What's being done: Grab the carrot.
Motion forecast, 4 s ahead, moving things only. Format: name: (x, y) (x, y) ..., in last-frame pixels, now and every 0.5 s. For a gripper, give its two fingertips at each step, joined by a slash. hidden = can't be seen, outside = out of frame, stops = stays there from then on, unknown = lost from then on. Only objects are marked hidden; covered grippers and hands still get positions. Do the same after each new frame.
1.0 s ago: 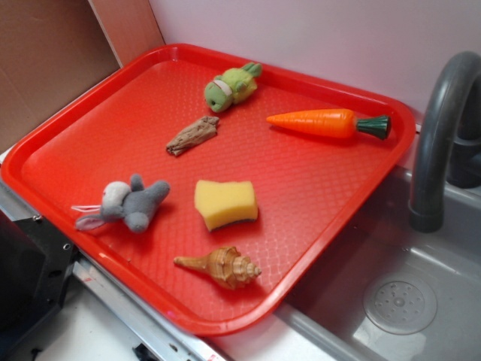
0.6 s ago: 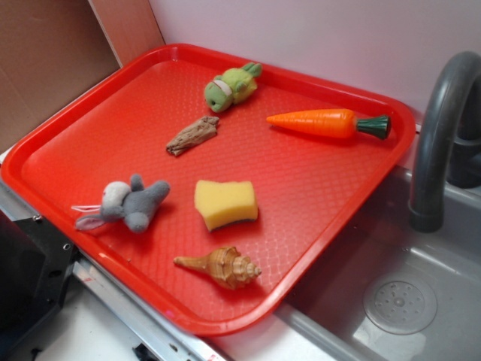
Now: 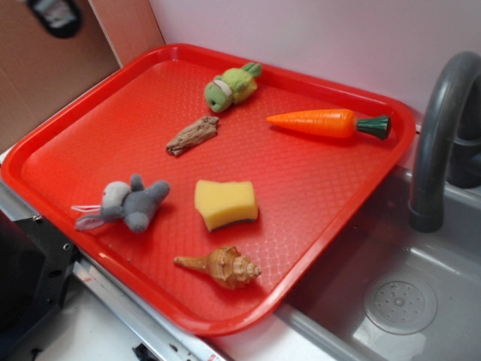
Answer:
orange toy carrot: (332, 123) (332, 123) (332, 123) (332, 123) (332, 121) (332, 118) (311, 100) (253, 57) (174, 3)
robot's right gripper: outside/(85, 18) (195, 3)/(205, 38) (286, 67)/(285, 109) (312, 86)/(310, 131) (314, 98)/(312, 138) (322, 110)/(321, 138) (307, 107)/(308, 132) (239, 61)/(258, 80) (159, 11)/(187, 26)

